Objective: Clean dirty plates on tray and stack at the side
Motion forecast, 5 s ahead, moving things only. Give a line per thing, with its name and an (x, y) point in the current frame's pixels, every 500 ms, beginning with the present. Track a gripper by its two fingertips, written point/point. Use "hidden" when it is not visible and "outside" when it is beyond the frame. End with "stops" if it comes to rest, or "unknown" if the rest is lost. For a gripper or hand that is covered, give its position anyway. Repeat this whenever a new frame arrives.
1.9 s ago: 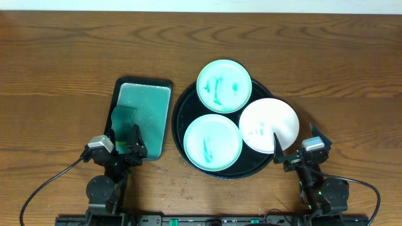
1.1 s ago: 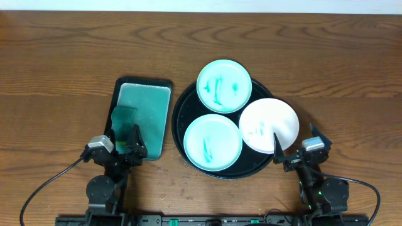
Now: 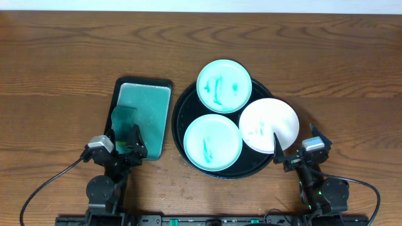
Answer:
robot's left gripper: (113, 131)/(136, 127) (113, 131)/(136, 127) (120, 126)/(140, 123) (117, 132)/(143, 121) (118, 139)/(149, 128) (112, 137)/(144, 127) (111, 137)/(143, 127) (111, 138)/(143, 129) (106, 139)/(139, 129) (113, 125)/(133, 118) (125, 131)/(130, 129)
robot's right gripper: (276, 134)/(309, 125) (265, 139)/(296, 126) (272, 137)/(305, 121) (265, 105)/(290, 99) (238, 147)/(250, 148) (234, 147)/(239, 148) (234, 141)/(244, 141) (240, 145)/(248, 146) (241, 143)/(241, 143) stops

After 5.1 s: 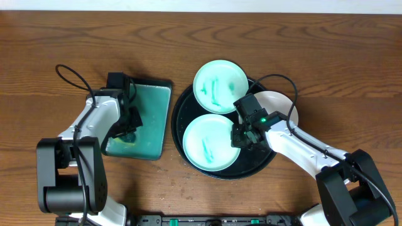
mint green plate: (220, 87) (220, 87) (220, 87) (220, 87) (220, 87) (228, 87) (230, 86) (231, 87) (234, 88) stops
white plate: (268, 118) (268, 118) (268, 118) (268, 118) (268, 118) (270, 126) (271, 126) (272, 126) (272, 131) stops
green and yellow sponge: (126, 128) (132, 128) (135, 125) (193, 132) (216, 148) (198, 138) (214, 141) (213, 144) (198, 136) (206, 128) (219, 135)
robot's left gripper: (128, 130)/(130, 130) (132, 127)/(134, 126) (137, 127)/(139, 127) (196, 134)/(198, 133) (220, 151)/(221, 151) (188, 143)/(190, 143) (223, 139)/(224, 139) (219, 153)/(221, 153) (184, 138)/(186, 138) (213, 130)/(215, 130) (232, 140)/(234, 140)

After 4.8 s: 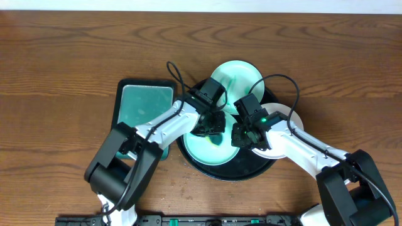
mint green plate: (212, 137) (213, 138) (211, 136) (210, 134) (211, 134) (212, 135) (199, 122) (182, 105) (166, 87) (150, 79) (139, 71)
green and yellow sponge: (214, 129) (226, 145) (197, 137) (203, 123) (206, 127) (160, 119) (149, 119) (146, 122) (143, 125) stops
robot's left gripper: (221, 133)/(222, 133) (232, 150)/(233, 150) (197, 143)/(199, 143) (200, 125)/(202, 125) (209, 132)/(210, 132) (147, 110)/(149, 110) (133, 127)/(147, 123) (108, 123)/(136, 114) (102, 126)/(132, 117) stops
robot's right gripper: (240, 141)/(240, 141) (241, 140)/(241, 140) (239, 141)/(239, 141) (238, 141)/(238, 141) (239, 140)/(239, 140) (239, 140)/(239, 140) (239, 140)/(241, 140) (234, 116)/(234, 116) (196, 81)/(196, 81) (167, 77)/(167, 77) (163, 72)/(163, 72)

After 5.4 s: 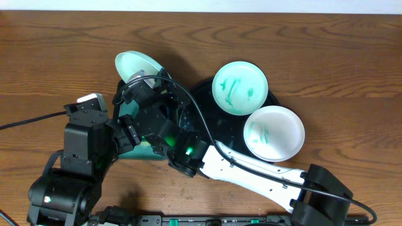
mint green plate: (140, 69) (160, 80) (181, 85) (233, 90) (291, 108) (325, 118) stops
white plate: (274, 134) (274, 134) (274, 134) (274, 134) (274, 134) (273, 134) (271, 134) (255, 135) (237, 137) (218, 139) (218, 139)
robot's left gripper: (102, 127)/(132, 117) (102, 126)/(132, 117) (102, 127)/(132, 117) (102, 126)/(132, 117) (102, 126)/(132, 117) (102, 126)/(132, 117) (102, 126)/(132, 117) (102, 126)/(132, 117) (102, 126)/(132, 117) (103, 126)/(133, 117) (122, 127)/(148, 120)
robot's right gripper: (163, 71)/(163, 71) (169, 72)/(169, 72) (208, 68)/(208, 68) (346, 91)/(346, 91) (351, 132)/(353, 135) (320, 119)/(334, 130) (297, 141)/(299, 142) (295, 132)/(295, 132) (246, 137)/(248, 137) (246, 126)/(255, 126) (249, 126)/(259, 125)

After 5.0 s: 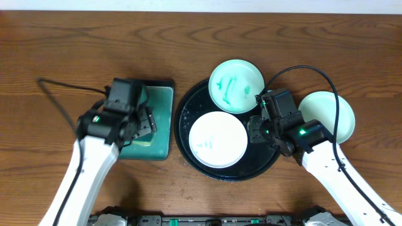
mint green plate: (237, 86) (237, 86) (237, 86) (237, 86) (237, 86) (237, 86) (238, 87) (241, 89) (247, 89) stops
green and yellow sponge: (143, 125) (142, 127) (143, 127) (139, 123) (146, 118) (184, 122) (213, 133) (198, 134) (212, 127) (230, 137) (224, 138)
robot's left gripper: (122, 127)/(148, 120) (135, 134)/(147, 131) (142, 132)/(144, 131) (134, 123)/(136, 123) (138, 125)/(140, 125) (188, 125)/(190, 125) (220, 145)/(221, 145) (192, 139)/(194, 139) (210, 129)/(212, 129) (236, 143)/(237, 143) (229, 146)/(230, 146)
robot's right gripper: (249, 126)/(259, 125) (251, 129)/(261, 128) (251, 129)/(262, 128) (248, 127)/(260, 127) (245, 136)/(248, 136) (245, 137)/(245, 137) stops

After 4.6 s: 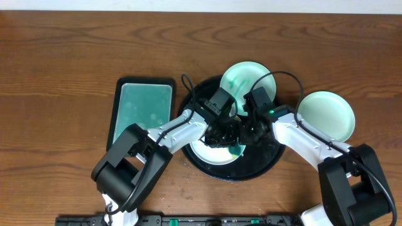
white plate: (218, 136) (218, 137) (217, 137) (217, 136) (217, 136) (217, 137) (217, 137) (215, 131) (196, 99) (159, 98) (139, 98)
green and yellow sponge: (234, 140) (222, 137) (199, 131) (219, 124) (213, 135) (148, 122) (140, 123) (134, 123) stops
robot's left gripper: (238, 146)/(239, 146) (219, 145)/(221, 145) (193, 135)/(195, 135) (221, 130)/(222, 130) (215, 141)/(217, 141) (146, 110)/(148, 109) (132, 125)/(141, 123) (111, 128)/(136, 119) (95, 138)/(124, 128) stops
robot's right gripper: (245, 139)/(245, 139) (245, 139)/(245, 139) (244, 139)/(244, 139) (244, 139)/(244, 139) (244, 139)/(244, 139) (244, 139)/(244, 139) (244, 139)/(244, 139) (243, 137)/(243, 137) (229, 93)/(229, 93) (180, 88)/(180, 88) (165, 83)/(165, 83)

